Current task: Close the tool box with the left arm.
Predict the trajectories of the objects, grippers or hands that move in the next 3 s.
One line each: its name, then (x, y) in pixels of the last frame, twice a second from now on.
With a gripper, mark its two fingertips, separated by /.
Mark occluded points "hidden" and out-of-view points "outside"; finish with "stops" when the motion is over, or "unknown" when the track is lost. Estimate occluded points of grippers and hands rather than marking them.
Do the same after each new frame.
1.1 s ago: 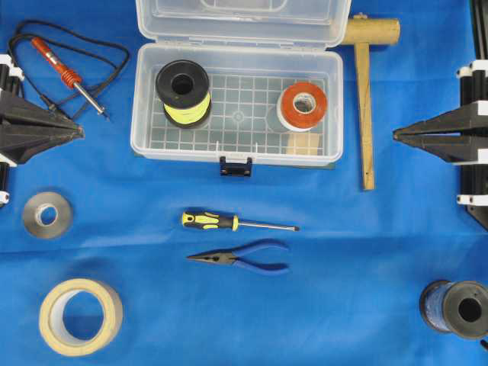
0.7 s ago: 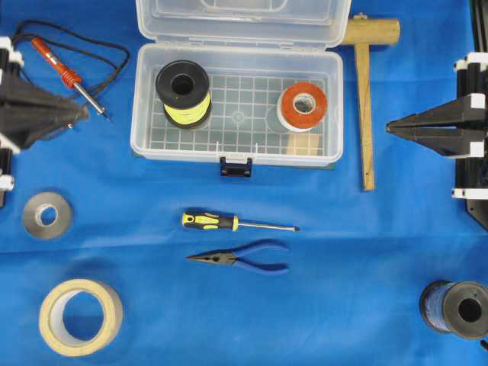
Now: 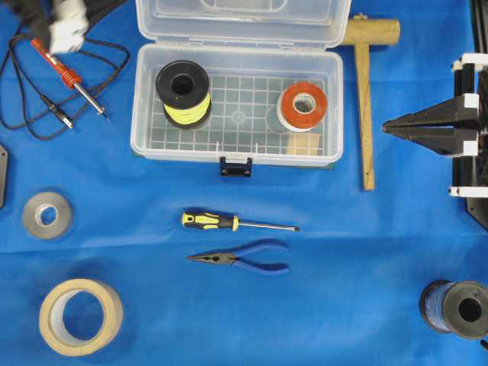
clear plastic toolbox lid: (243, 15) (243, 15) (243, 15) (244, 17) (244, 27) (242, 63) (240, 91)
robot's left gripper: outside outside outside outside outside/(209, 20) (186, 72)/(190, 131) (170, 108)/(166, 173)
robot's right gripper: (400, 136)/(400, 127) (394, 140)/(394, 130) (391, 139)/(391, 130) (391, 138)/(391, 129) (390, 136)/(390, 127) (390, 128)/(390, 119) (390, 126)/(391, 117)

